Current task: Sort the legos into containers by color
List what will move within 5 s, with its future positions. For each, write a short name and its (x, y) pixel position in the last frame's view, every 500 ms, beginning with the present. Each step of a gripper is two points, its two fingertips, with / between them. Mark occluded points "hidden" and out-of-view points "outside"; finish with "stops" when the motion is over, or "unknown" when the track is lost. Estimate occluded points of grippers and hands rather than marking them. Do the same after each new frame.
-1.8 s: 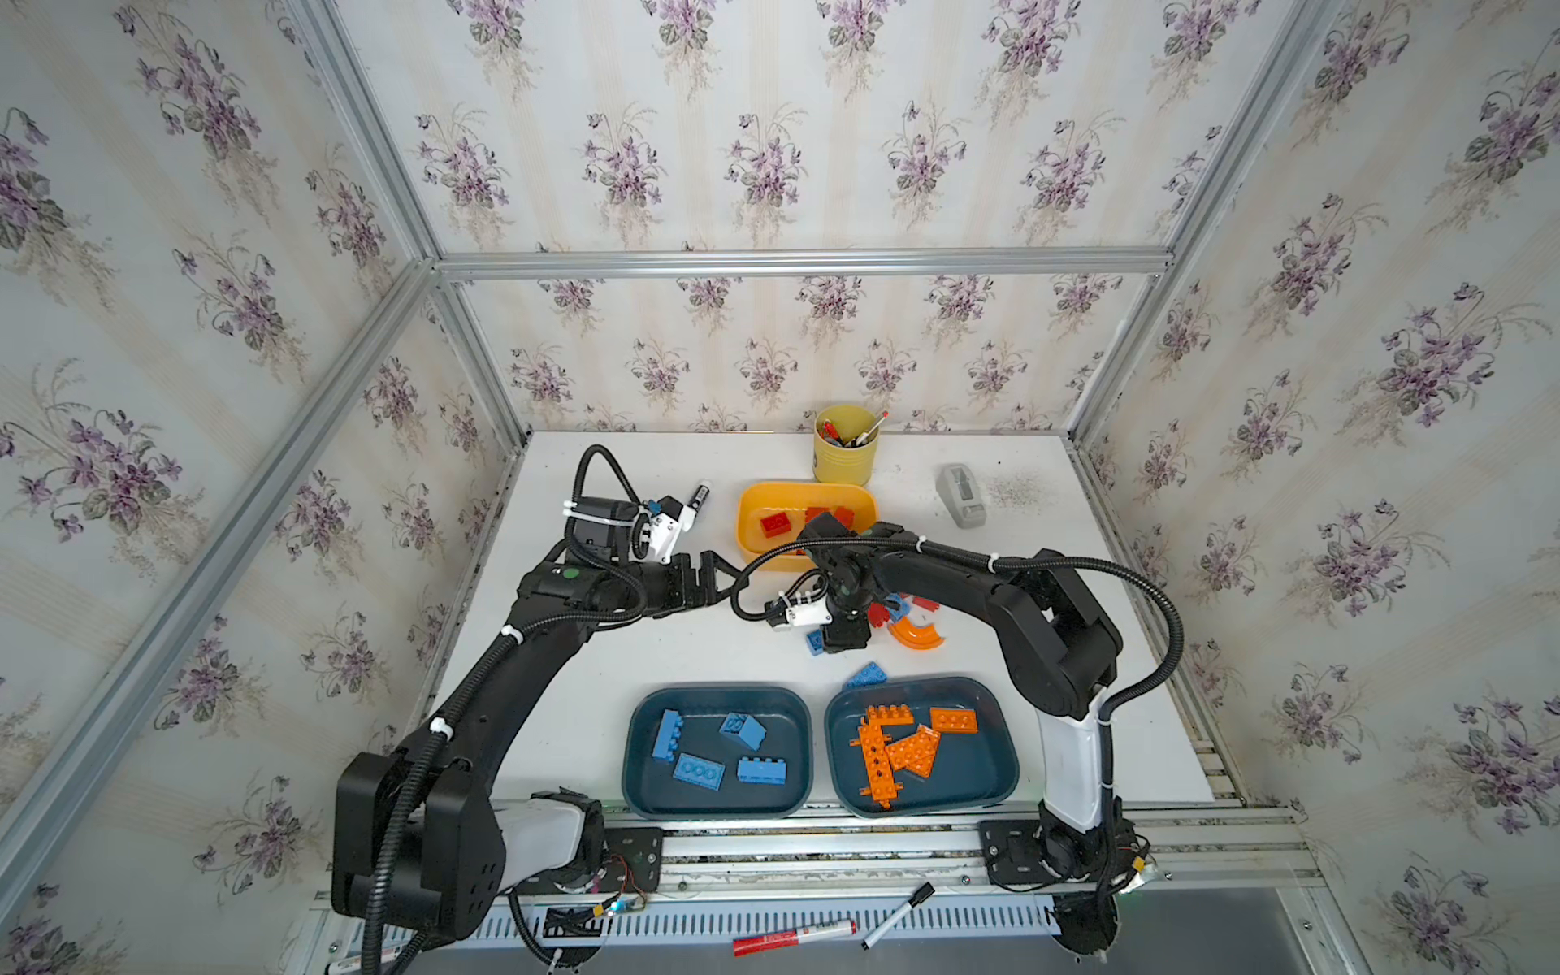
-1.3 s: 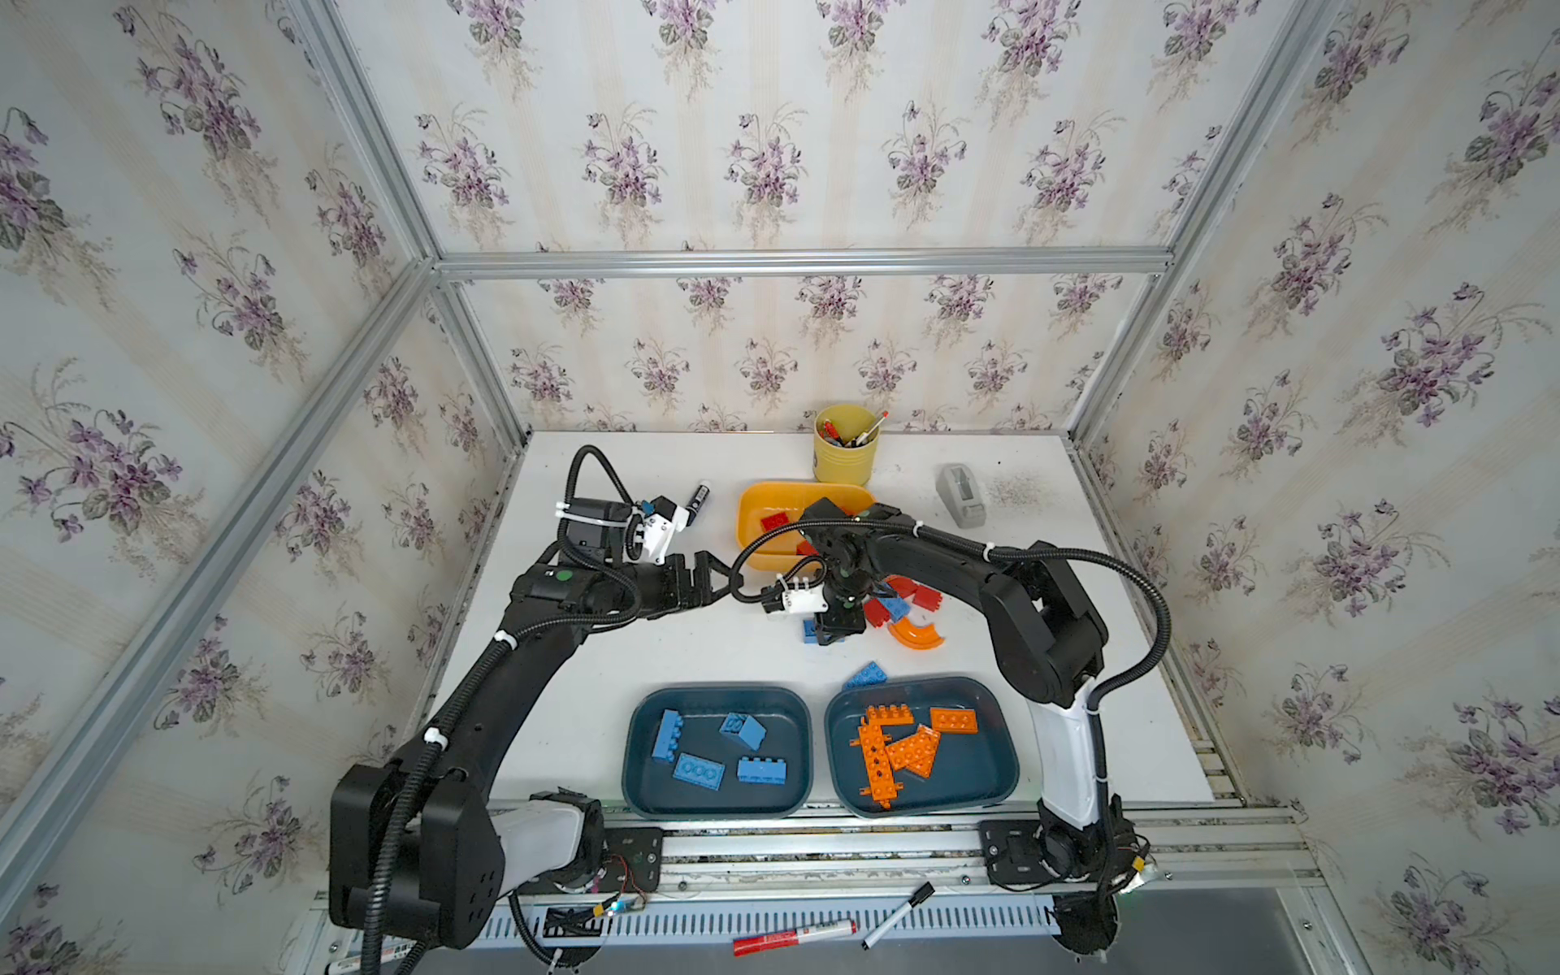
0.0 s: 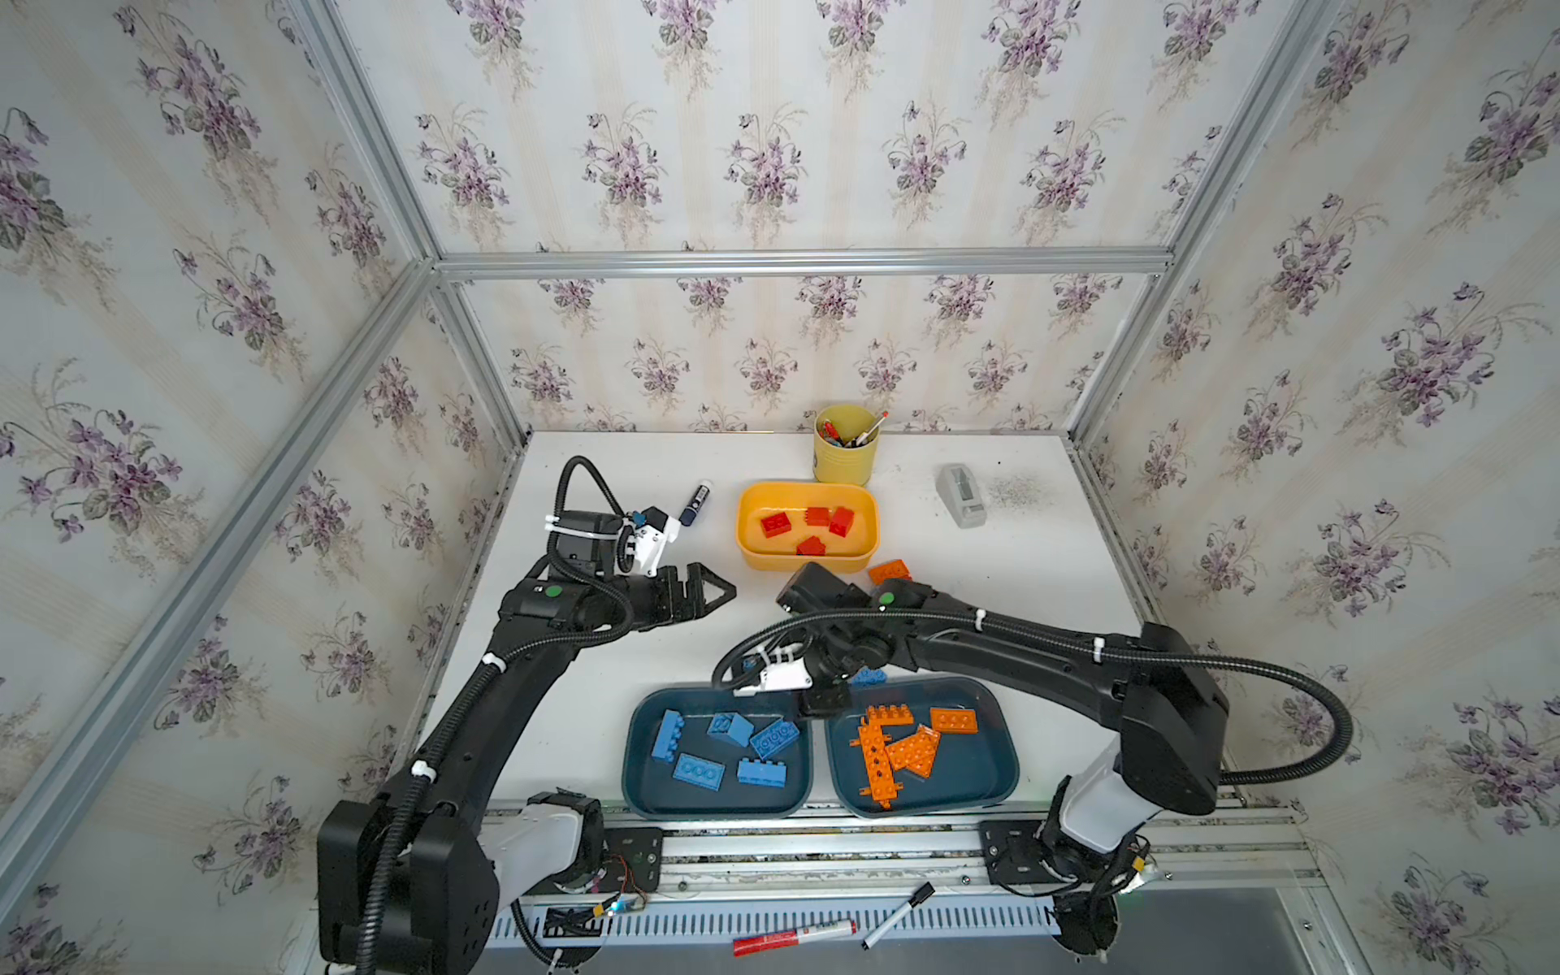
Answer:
red lego brick: hidden hidden hidden (870, 612) (868, 615) hidden hidden hidden hidden hidden (797, 517)
robot's right gripper: (787, 720)/(778, 674) (853, 618)/(870, 588) (865, 631)/(897, 610) (869, 619)/(899, 606) (861, 618)/(887, 607) (851, 626)/(877, 612) (857, 630)/(883, 615) (855, 623)/(872, 613) (827, 563)/(843, 553) (796, 528)/(817, 515) (839, 558)/(869, 539)

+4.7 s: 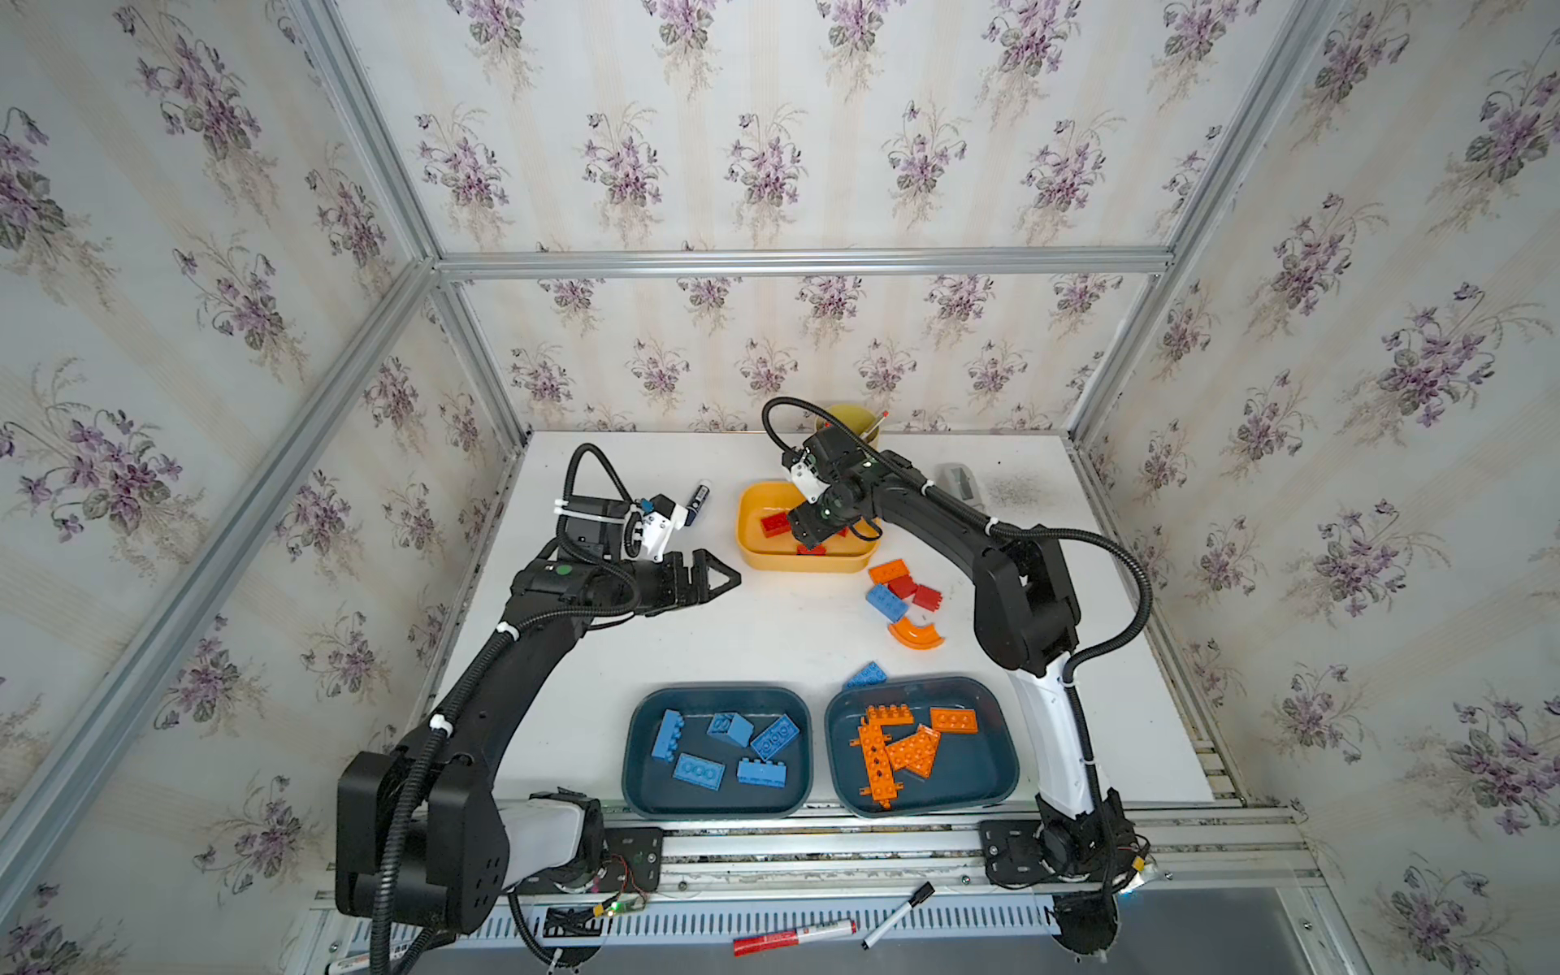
blue lego brick: (885, 602) (885, 602) (885, 602) (883, 601) (860, 599) (787, 640) (729, 740) stops
robot's right gripper: (794, 534)/(826, 513) (861, 585)/(889, 565) (878, 614)/(901, 597) (881, 606)/(894, 595) (868, 588)/(882, 576) (784, 654)/(792, 635) (733, 748)/(741, 711) (827, 625)/(850, 598) (890, 560)/(929, 562) (890, 540)/(920, 556) (887, 546)/(914, 565)

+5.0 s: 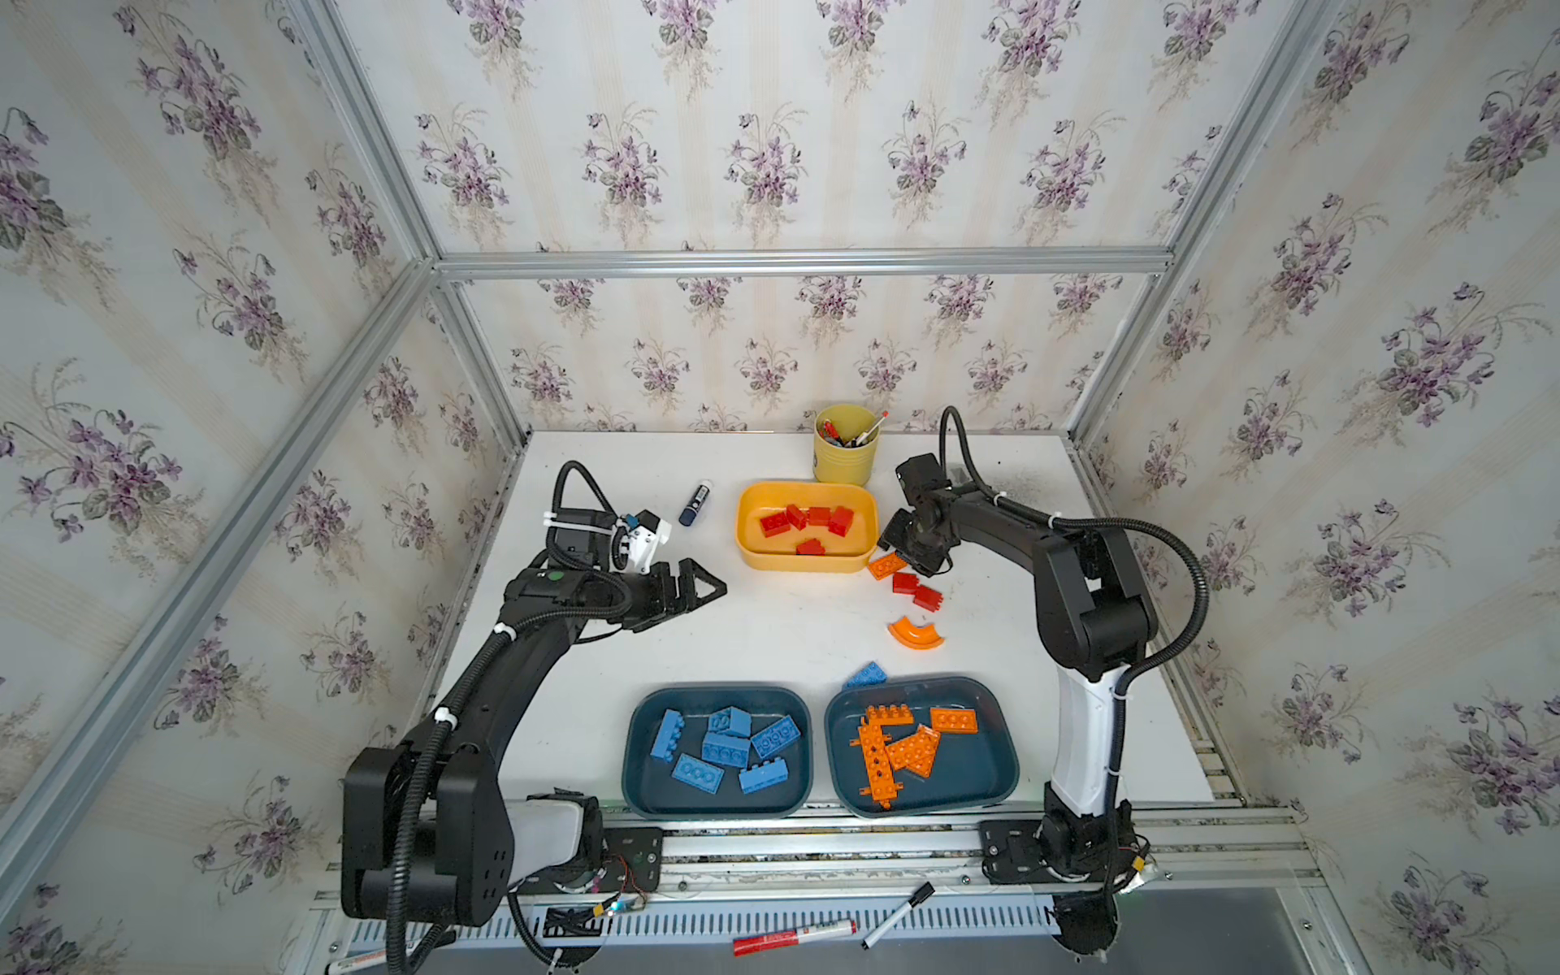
orange lego brick: (887, 563) (892, 577) (892, 578) (892, 578) (892, 578) (892, 577) (889, 582) (881, 605) (901, 723) (960, 778) (960, 778)
robot's right gripper: (887, 546)/(914, 565) (897, 563)/(921, 576) (881, 566)/(916, 564) (891, 605)/(904, 567) (885, 587)/(891, 552) (887, 598)/(890, 569) (887, 584)/(889, 569) (871, 619)/(872, 598) (909, 735)/(907, 710) (917, 691)/(929, 639) (908, 618)/(929, 582)

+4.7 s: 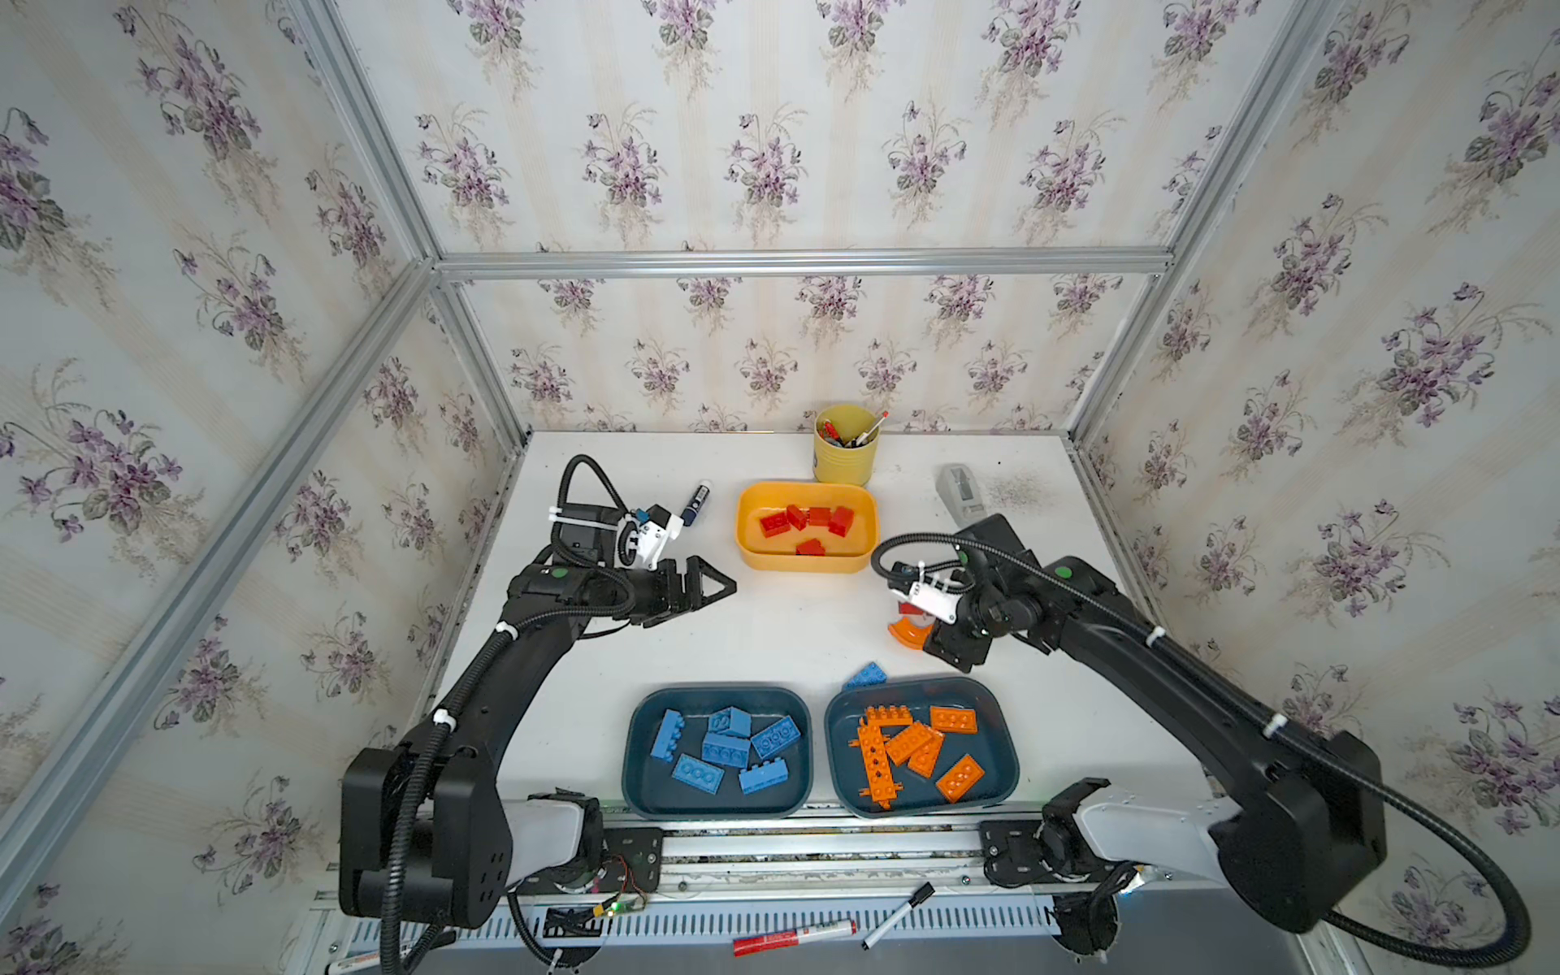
curved orange lego piece: (916, 634) (916, 634) (916, 634) (915, 634) (911, 645) (907, 684) (920, 737) (934, 753) stops
robot's right gripper: (925, 651)/(943, 605) (901, 625)/(920, 592) (901, 647)/(918, 617) (905, 653)/(913, 635) (905, 620)/(913, 604) (914, 719)/(915, 697) (913, 705)/(922, 657) (914, 632)/(924, 591) (906, 617)/(912, 580) (901, 607)/(903, 594) (862, 556)/(865, 538)

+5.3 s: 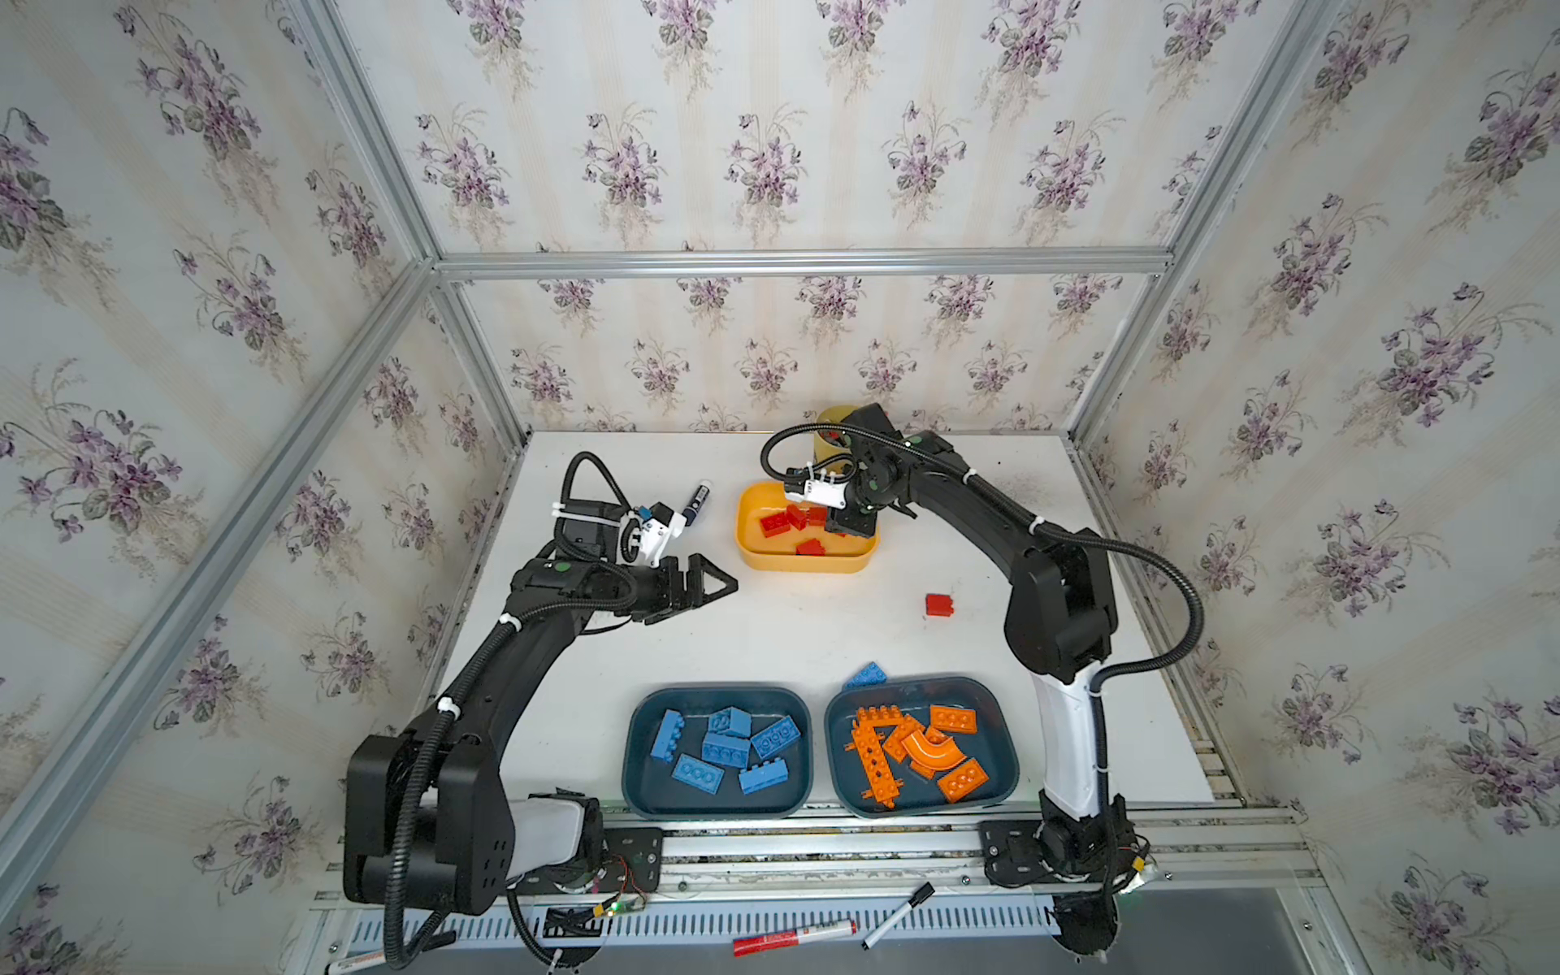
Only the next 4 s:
red lego brick: (938, 604) hidden hidden hidden (938, 604) hidden hidden (821, 534) (821, 534)
robot's left gripper: (700, 600)/(736, 586) (700, 601)/(736, 587) (700, 603)/(737, 588) (699, 603)/(736, 589) (698, 604)/(736, 590) (699, 598)/(736, 585) (698, 596)/(735, 582) (645, 577)/(698, 562) (583, 573)/(643, 564)
robot's right gripper: (828, 528)/(831, 510) (853, 549)/(859, 513) (928, 612)/(939, 574) (935, 621)/(945, 588) (931, 613)/(936, 597) (896, 572)/(901, 555) (826, 529)/(832, 507) (879, 534)/(905, 492) (958, 553)/(1012, 542)

